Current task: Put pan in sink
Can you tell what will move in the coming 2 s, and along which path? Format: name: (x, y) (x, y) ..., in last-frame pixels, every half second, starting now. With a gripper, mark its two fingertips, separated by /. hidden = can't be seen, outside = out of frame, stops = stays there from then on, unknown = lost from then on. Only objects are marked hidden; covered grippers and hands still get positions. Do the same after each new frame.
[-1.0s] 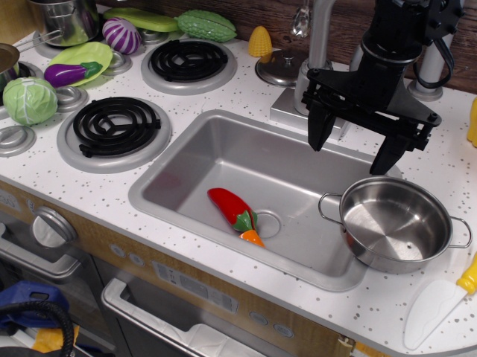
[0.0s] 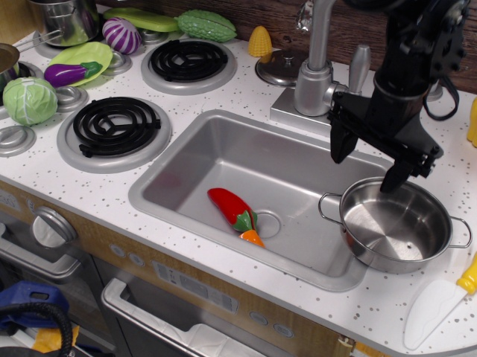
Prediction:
two-handled steel pan: (395, 224) (395, 224) (395, 225) (337, 178) (279, 159)
black robot gripper: (337, 162)/(386, 192) (341, 187)/(374, 209) (344, 216)/(353, 225) (293, 169)/(300, 175) (244, 140)/(251, 144)

